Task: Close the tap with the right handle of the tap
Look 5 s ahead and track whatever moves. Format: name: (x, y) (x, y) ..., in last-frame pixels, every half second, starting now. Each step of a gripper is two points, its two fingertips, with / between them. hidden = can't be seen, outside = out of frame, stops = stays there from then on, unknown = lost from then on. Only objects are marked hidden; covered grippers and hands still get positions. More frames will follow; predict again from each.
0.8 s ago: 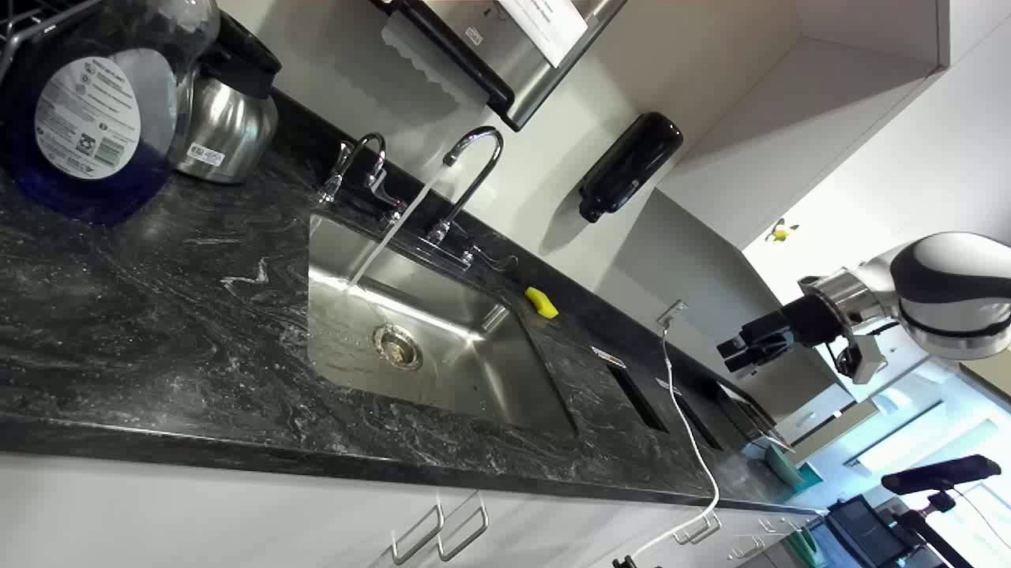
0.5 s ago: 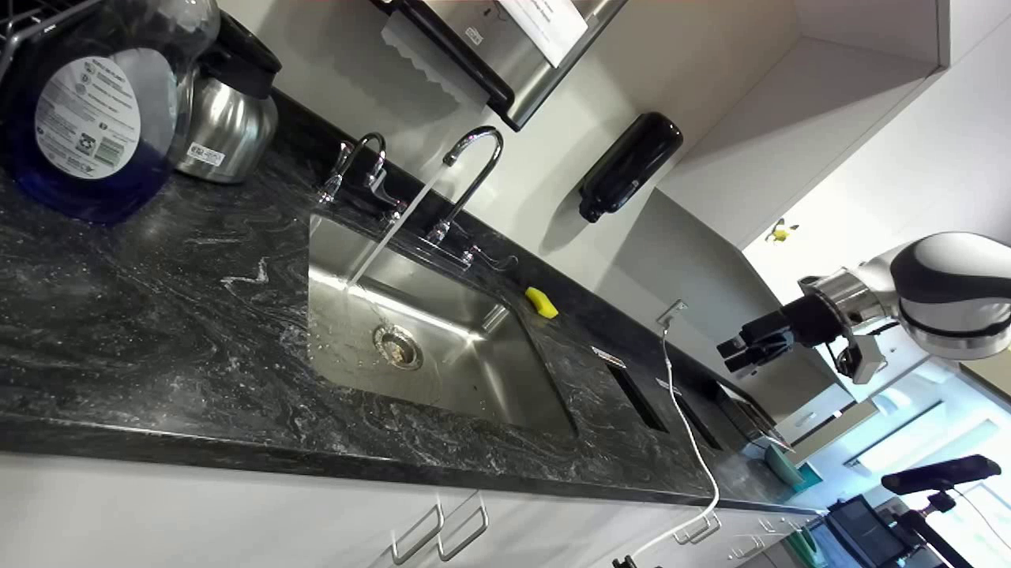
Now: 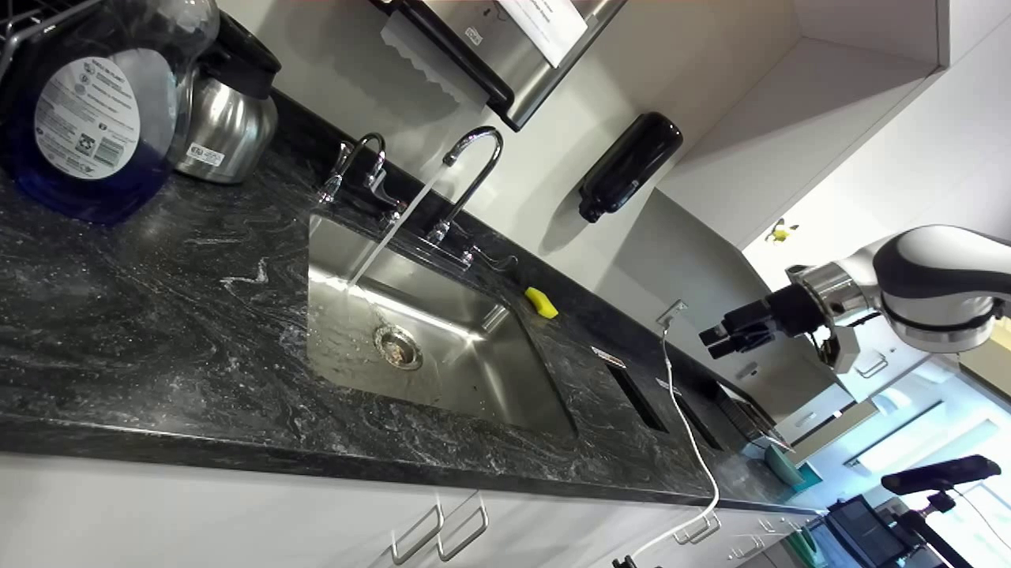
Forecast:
gripper: (709, 354)/(701, 341) (643, 318)/(628, 309) (594, 291)/(573, 281) (587, 288)/(565, 279) (572, 282)/(549, 272) (542, 262)/(518, 254) (537, 261)/(513, 254) (522, 271)/(506, 266) (511, 265)/(511, 264) stops

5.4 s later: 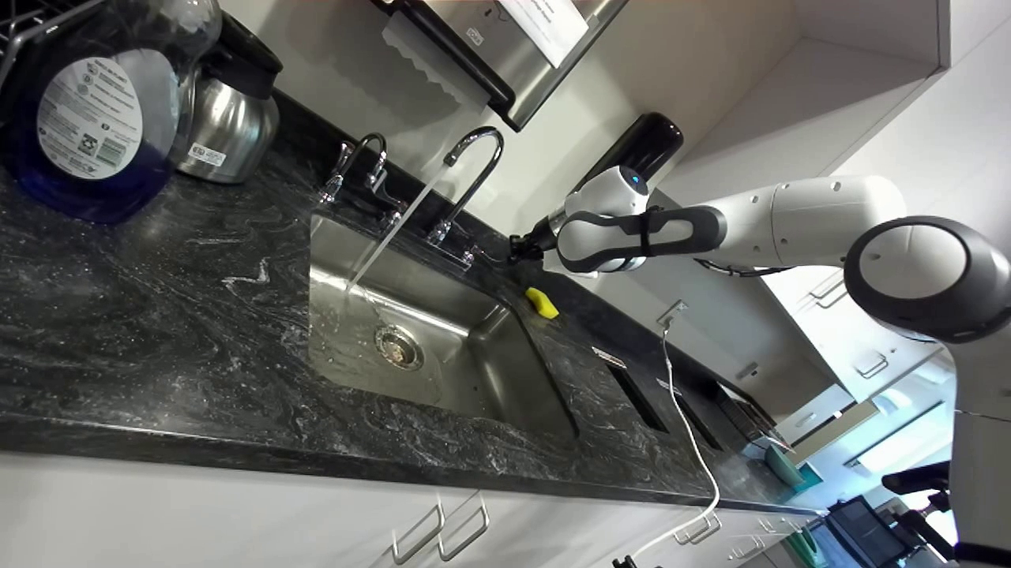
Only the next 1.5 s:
gripper: (510, 262)/(510, 262) (512, 260)/(511, 260) (512, 258)/(511, 258) (534, 263)/(534, 263)

